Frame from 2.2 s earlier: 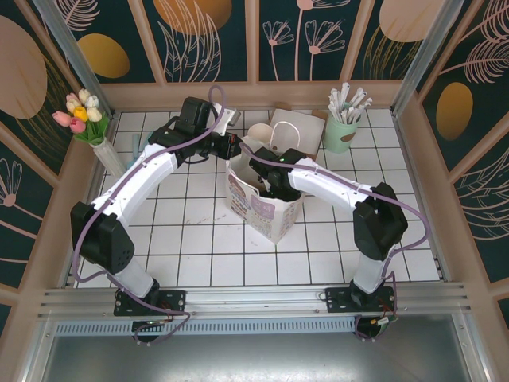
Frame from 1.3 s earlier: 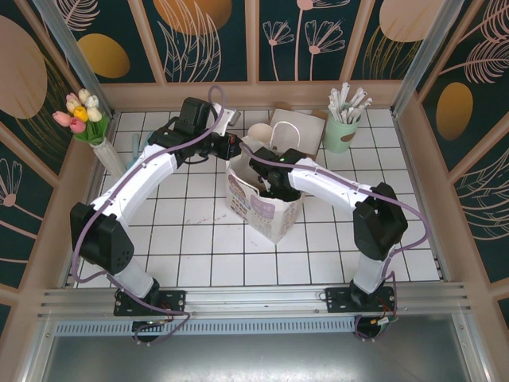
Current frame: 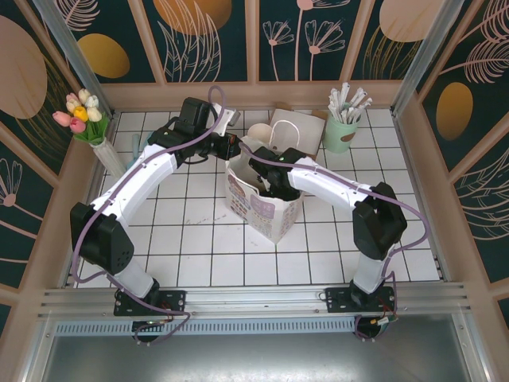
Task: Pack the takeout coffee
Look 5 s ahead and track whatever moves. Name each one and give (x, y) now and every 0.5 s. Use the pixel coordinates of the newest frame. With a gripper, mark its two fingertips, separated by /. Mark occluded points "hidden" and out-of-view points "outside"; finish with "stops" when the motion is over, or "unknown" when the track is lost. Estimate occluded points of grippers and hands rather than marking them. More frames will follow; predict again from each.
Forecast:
white printed paper bag: (264, 190) (263, 190) (264, 189) (265, 188) (266, 187) (266, 187) (266, 187) (266, 186) (261, 187) (257, 182) (251, 176)
coffee cup with black lid: hidden hidden hidden hidden (279, 203) (279, 203) (279, 203) (279, 203) (274, 205) (273, 198) (270, 195)
robot's left gripper: (242, 147)/(242, 147) (242, 147)/(242, 147) (242, 147)/(242, 147) (242, 147)/(242, 147) (242, 147)/(242, 147) (241, 147)/(242, 147) (241, 147)/(241, 147) (241, 146)/(241, 147) (234, 144)/(234, 144) (229, 143)/(229, 143) (213, 151)/(216, 151)
robot's right gripper: (266, 215)/(287, 206) (262, 214)/(287, 202) (258, 208)/(283, 196) (254, 194)/(280, 183) (251, 181)/(278, 170) (252, 162)/(279, 149) (262, 157)/(290, 143) (266, 155)/(294, 142) (283, 159)/(312, 150) (278, 165)/(298, 165) (271, 145)/(276, 144)

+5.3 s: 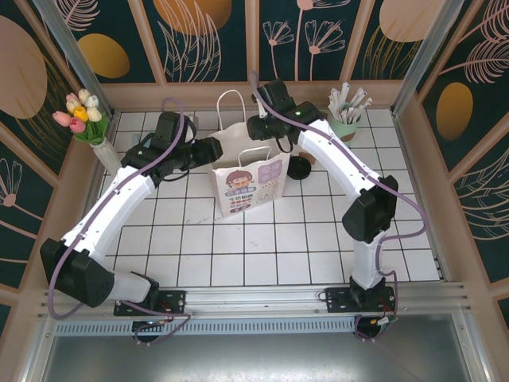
robot's left gripper: (203, 155)/(218, 149) (152, 152)/(179, 137) (177, 199)/(195, 179) (191, 184)/(208, 165) (186, 176)/(204, 157) (167, 177)/(185, 158) (167, 169)/(187, 152) (168, 171)/(189, 155) stops
robot's right gripper: (254, 129)/(265, 127) (262, 135)/(291, 130) (278, 131)/(301, 136) (265, 148)/(284, 150) (302, 126)/(329, 131) (376, 107)/(389, 116) (361, 97)/(369, 104) (360, 103)/(363, 105) (362, 103)/(364, 103) (366, 96)/(370, 99) (363, 106)/(369, 110)

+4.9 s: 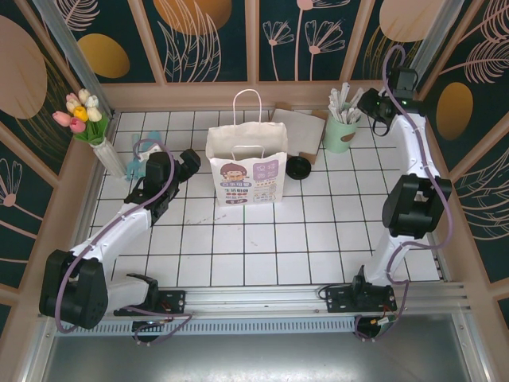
robot's right gripper: (363, 103)/(370, 107) (362, 110)/(365, 112) (364, 107)/(365, 107) (363, 111)/(369, 114) (351, 114)/(358, 116) (344, 107)/(352, 109) (345, 105)/(354, 109) (346, 107)/(357, 112) (347, 106)/(359, 111) (348, 109)/(358, 113) (352, 111)/(358, 113)

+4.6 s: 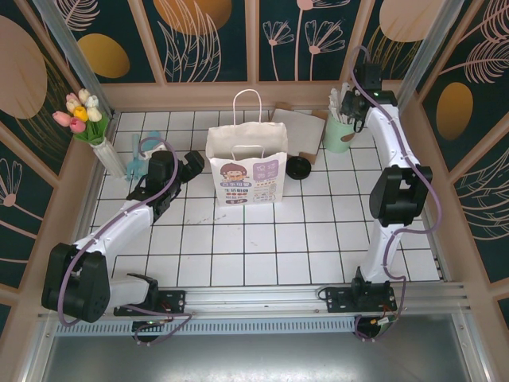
paper-wrapped straw: (346, 118) (346, 118) (347, 118) (347, 118) (347, 117) (347, 113) (341, 109) (311, 127) (281, 145) (262, 156) (260, 157)
robot's left gripper: (174, 171)/(196, 157) (175, 171)/(197, 158) (176, 171)/(198, 158) (177, 171)/(198, 157) (177, 171)/(198, 157) (177, 171)/(198, 157) (174, 160)/(197, 146) (175, 158)/(197, 144) (181, 156)/(202, 142) (181, 154)/(203, 142) (174, 154)/(197, 139)
robot's right gripper: (349, 107)/(359, 110) (353, 112)/(358, 114) (356, 110)/(360, 112) (357, 112)/(360, 113) (357, 107)/(363, 108) (363, 100)/(363, 100) (349, 81)/(349, 81) (330, 89)/(330, 89) (265, 136)/(268, 133) (277, 132)/(295, 119) (290, 128)/(308, 130)

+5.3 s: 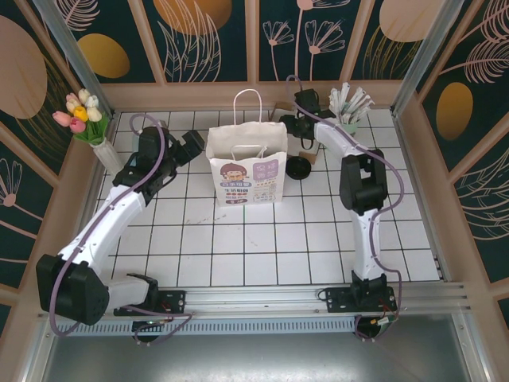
white napkin: (296, 132) (296, 132) (296, 132) (296, 132) (296, 132) (296, 132) (296, 132) (296, 131) (296, 130) (294, 119) (297, 123)
robot's left gripper: (175, 155)/(197, 139) (178, 159)/(199, 143) (179, 159)/(200, 143) (179, 159)/(200, 143) (179, 162)/(200, 146) (179, 163)/(200, 146) (179, 163)/(200, 146) (179, 164)/(200, 148) (179, 164)/(200, 147) (177, 160)/(199, 144) (174, 154)/(197, 140)
robot's right gripper: (283, 128)/(302, 131) (285, 133)/(296, 135) (289, 134)/(289, 134) (287, 131)/(294, 131) (285, 140)/(299, 141) (293, 140)/(293, 140) (286, 141)/(300, 141) (292, 146)/(299, 146) (295, 145)/(295, 145) (298, 131)/(298, 131) (302, 131)/(303, 131)

